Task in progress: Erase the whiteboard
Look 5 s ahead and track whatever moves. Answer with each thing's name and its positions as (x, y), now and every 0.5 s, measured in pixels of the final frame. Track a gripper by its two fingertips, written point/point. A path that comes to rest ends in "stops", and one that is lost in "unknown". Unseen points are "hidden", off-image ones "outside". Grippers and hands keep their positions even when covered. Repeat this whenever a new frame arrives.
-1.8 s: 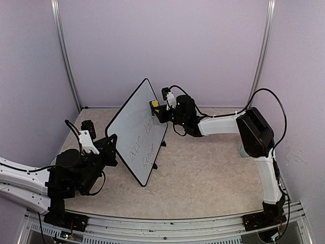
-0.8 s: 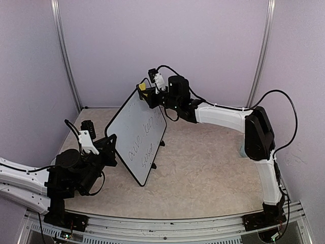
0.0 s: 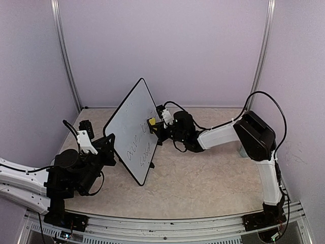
black-framed whiteboard: (135, 130) (134, 130) (134, 130) (131, 130) (131, 130) (131, 130) (127, 130) stops
yellow and black eraser: (152, 125) (133, 141) (138, 133) (127, 146) (121, 159) (131, 142) (142, 119) (148, 118) (150, 117) (151, 116) (152, 119)
robot's left gripper: (112, 136)/(113, 136) (109, 138)/(110, 138) (109, 138)/(110, 138) (105, 138)/(106, 138) (104, 139)/(105, 139) stops
robot's right gripper: (150, 128)/(153, 126) (129, 149)/(132, 146) (140, 133)/(142, 131) (127, 151)/(129, 147) (121, 166)/(123, 162) (133, 143)/(135, 140) (142, 120)/(144, 119) (149, 119)/(152, 119) (140, 112)/(143, 112) (147, 113)/(150, 113) (151, 121)/(154, 122)

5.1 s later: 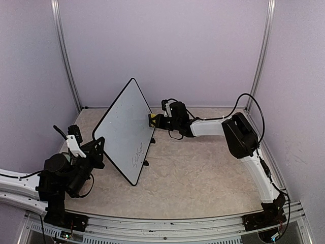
yellow and black eraser: (152, 120) (148, 103) (154, 117) (153, 111) (156, 118) (158, 125) (142, 131) (129, 145) (132, 146) (130, 160) (131, 160)
robot's right gripper: (151, 121)/(153, 122) (147, 104)/(150, 104) (154, 122)/(157, 122) (153, 116)/(156, 117) (152, 112)/(155, 113) (158, 127)/(161, 128) (138, 132)/(141, 132) (126, 148)/(129, 147) (132, 145)/(134, 145) (128, 162)/(131, 161) (129, 162)/(131, 161)

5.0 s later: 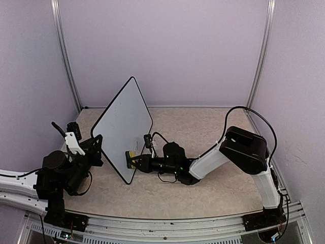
yellow and black eraser: (131, 160) (132, 172) (133, 150) (133, 145) (129, 160) (133, 156) (139, 140) (130, 141) (133, 144) (142, 149) (136, 141)
robot's right gripper: (129, 161)/(131, 161) (131, 174)/(133, 174) (135, 161)/(137, 161) (132, 141)/(135, 142) (127, 163)/(130, 163) (131, 158)/(134, 159) (138, 141)/(140, 142) (129, 142)/(131, 143) (132, 146)/(134, 147) (141, 151)/(143, 153) (133, 140)/(135, 141)

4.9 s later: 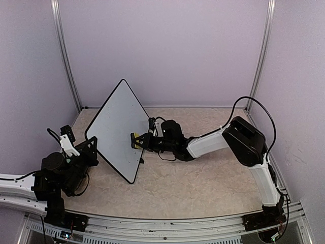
yellow and black eraser: (135, 141) (139, 141) (144, 143) (132, 153) (136, 154) (137, 152) (124, 144) (147, 136) (182, 132) (194, 134) (193, 140)
robot's right gripper: (134, 141)/(136, 142) (137, 140)/(139, 141) (143, 144)/(145, 145) (131, 154)/(133, 155) (131, 154)/(133, 155) (137, 152)/(139, 153) (124, 144)/(126, 144) (154, 134)/(156, 135) (191, 128)/(194, 129) (194, 133)/(196, 134) (193, 140)/(196, 141)

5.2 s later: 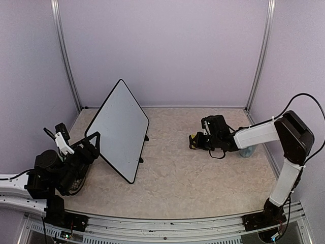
yellow and black eraser: (193, 141) (188, 143) (182, 140) stops
robot's left gripper: (87, 139)/(99, 133) (82, 139)/(96, 130) (80, 137)/(94, 127) (79, 137)/(92, 127) (75, 132)/(88, 121) (68, 131)/(82, 118) (66, 131)/(79, 119) (64, 131)/(78, 119) (62, 131)/(76, 118) (61, 130)/(74, 117) (60, 131)/(73, 117)
robot's right gripper: (192, 141)/(196, 142) (188, 146)/(197, 148) (179, 141)/(195, 142) (177, 144)/(195, 141) (172, 146)/(186, 137) (154, 136)/(161, 124) (149, 142)/(154, 131) (146, 142)/(151, 133) (146, 141)/(149, 135) (148, 141)/(148, 140) (148, 144)/(149, 143)

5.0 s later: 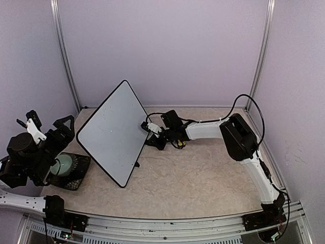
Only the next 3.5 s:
black-framed whiteboard: (117, 132) (114, 134) (118, 130) (122, 126) (138, 119) (155, 112) (163, 108) (163, 108)
yellow and black eraser: (180, 141) hidden hidden hidden hidden hidden hidden (204, 145)
robot's left gripper: (60, 131)/(73, 117) (60, 131)/(73, 117) (60, 131)/(72, 118) (60, 131)/(72, 118) (60, 131)/(73, 118) (62, 133)/(74, 119) (66, 137)/(81, 126) (79, 147)/(96, 140)
robot's right gripper: (148, 145)/(149, 144) (146, 150)/(148, 146) (146, 148)/(146, 146) (154, 145)/(155, 144) (178, 139)/(180, 138) (180, 139)/(187, 139) (187, 138)/(206, 137) (214, 131)/(235, 130)

